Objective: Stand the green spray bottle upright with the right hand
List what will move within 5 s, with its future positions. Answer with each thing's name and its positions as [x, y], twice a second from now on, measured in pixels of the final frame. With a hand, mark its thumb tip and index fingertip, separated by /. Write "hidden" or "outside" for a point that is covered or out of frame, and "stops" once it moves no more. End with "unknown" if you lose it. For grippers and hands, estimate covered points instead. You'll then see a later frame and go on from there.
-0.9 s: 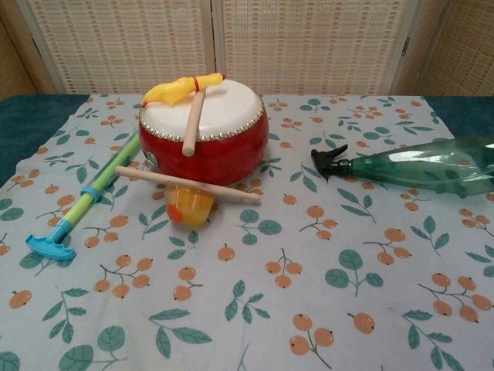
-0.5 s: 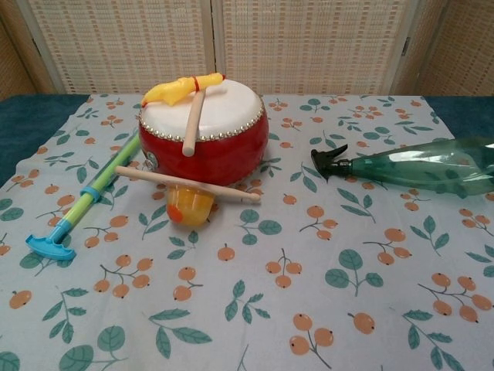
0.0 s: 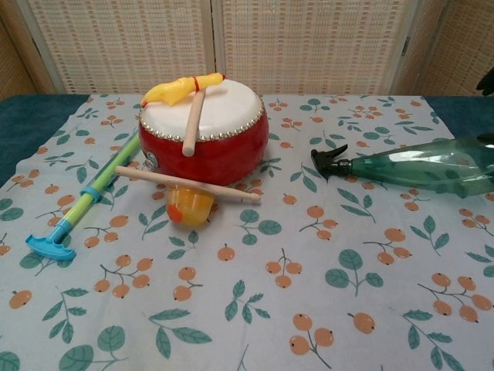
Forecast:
green spray bottle: [423, 166] [423, 166] [412, 164] [413, 162] [411, 146] [418, 83] [414, 65] [384, 79] [350, 100] [331, 117] [325, 133]
right robot hand: [478, 138]/[477, 88] [397, 158]/[384, 121] [376, 181]/[366, 148] [384, 177]/[378, 146] [380, 156]/[382, 126] [388, 80]/[401, 47] [413, 36]/[423, 6] [389, 57]/[389, 21] [342, 91]/[341, 51] [319, 114]/[318, 75] [313, 134]/[312, 93]

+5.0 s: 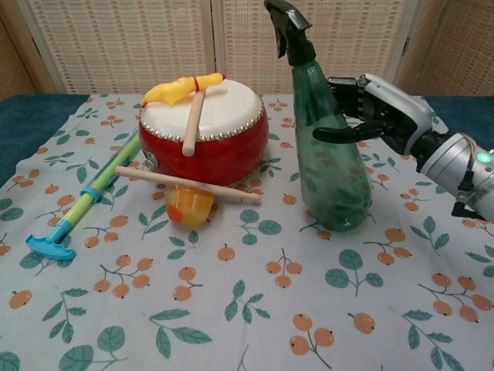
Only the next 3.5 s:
green spray bottle: [325, 133] [340, 132] [348, 138] [360, 138] [376, 139] [384, 138] [395, 139] [400, 139]
right robot hand: [313, 134]/[312, 93] [330, 136]/[327, 91] [338, 145]/[337, 97] [354, 150]/[347, 95] [374, 155]/[347, 93] [384, 155]/[358, 88] [401, 169]/[374, 85] [448, 192]/[412, 100]

